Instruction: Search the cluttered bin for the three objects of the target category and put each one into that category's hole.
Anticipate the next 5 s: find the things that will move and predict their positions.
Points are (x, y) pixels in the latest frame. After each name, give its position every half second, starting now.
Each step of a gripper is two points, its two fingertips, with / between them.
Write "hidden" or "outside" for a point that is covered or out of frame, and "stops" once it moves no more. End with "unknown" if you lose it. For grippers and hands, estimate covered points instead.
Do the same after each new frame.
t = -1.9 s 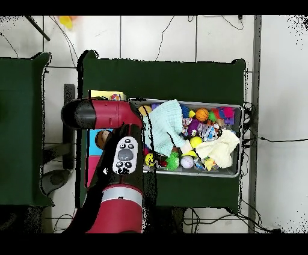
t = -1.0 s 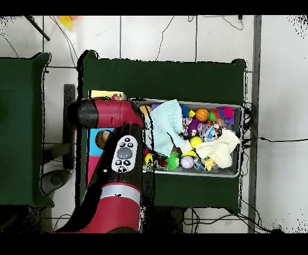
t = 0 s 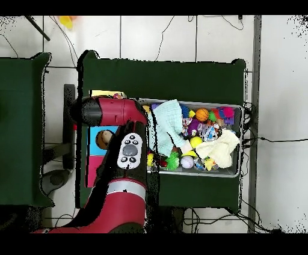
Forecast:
gripper: (115, 101)/(115, 101) (115, 102)/(115, 102) (113, 104)/(113, 104) (112, 102)/(112, 102) (108, 103)/(115, 105) (108, 103)/(114, 105) (106, 102)/(113, 104) (99, 97)/(110, 99) (98, 93)/(109, 95) (104, 87)/(114, 89) (110, 90)/(110, 90)

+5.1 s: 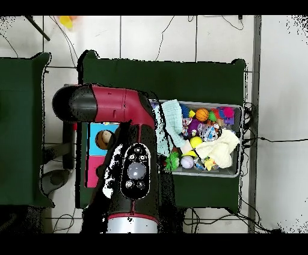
multicolored crumpled paper ball: hidden hidden (118, 99) (118, 99) (114, 99) (109, 100) (112, 99) (112, 98) (112, 98) (112, 98) hidden
gripper: (110, 90)/(110, 90) (110, 93)/(110, 93) (112, 100)/(112, 100) (116, 103)/(116, 103) (111, 100)/(111, 100) (108, 106)/(108, 106) (108, 106)/(108, 106) (106, 108)/(106, 108) (103, 113)/(103, 113) (101, 108)/(101, 108) (112, 104)/(112, 104)

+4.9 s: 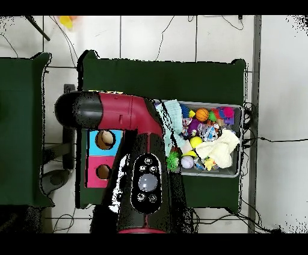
gripper: (109, 104)/(109, 104) (119, 103)/(119, 103) (127, 99)/(127, 99) (130, 100)/(130, 100) (129, 102)/(129, 102) (129, 103)/(129, 103) (122, 104)/(122, 104) (121, 106)/(121, 106) stops

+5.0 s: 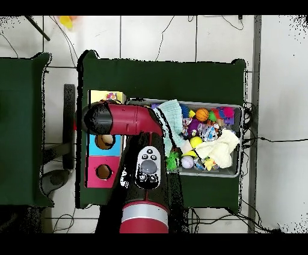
multicolored crumpled paper ball: (111, 99) (111, 99) (108, 98) (107, 98) (109, 100) (109, 100) (107, 102) (106, 103) (106, 104) hidden hidden
gripper: (120, 106)/(120, 106) (120, 106)/(120, 106) (118, 105)/(118, 105) (117, 105)/(117, 105) (118, 108)/(118, 108) (117, 108)/(117, 108) (113, 109)/(113, 109) (108, 109)/(108, 109) (115, 107)/(115, 107) stops

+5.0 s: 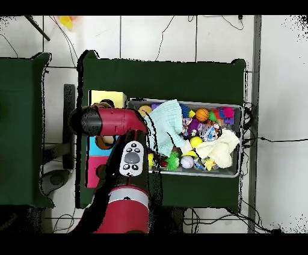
gripper: (113, 107)/(113, 107) (109, 107)/(109, 107) (105, 103)/(105, 103) (109, 104)/(109, 104) (109, 107)/(109, 107) (109, 110)/(109, 110) stops

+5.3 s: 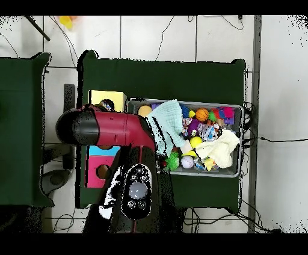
gripper: (110, 109)/(110, 109) (111, 109)/(111, 109) (117, 109)/(117, 109) (119, 107)/(119, 107) (118, 108)/(118, 108) (124, 115)/(124, 115) (134, 120)/(134, 120) (134, 125)/(137, 126) (130, 126)/(140, 128) (144, 131)/(153, 134) (155, 147)/(164, 149)

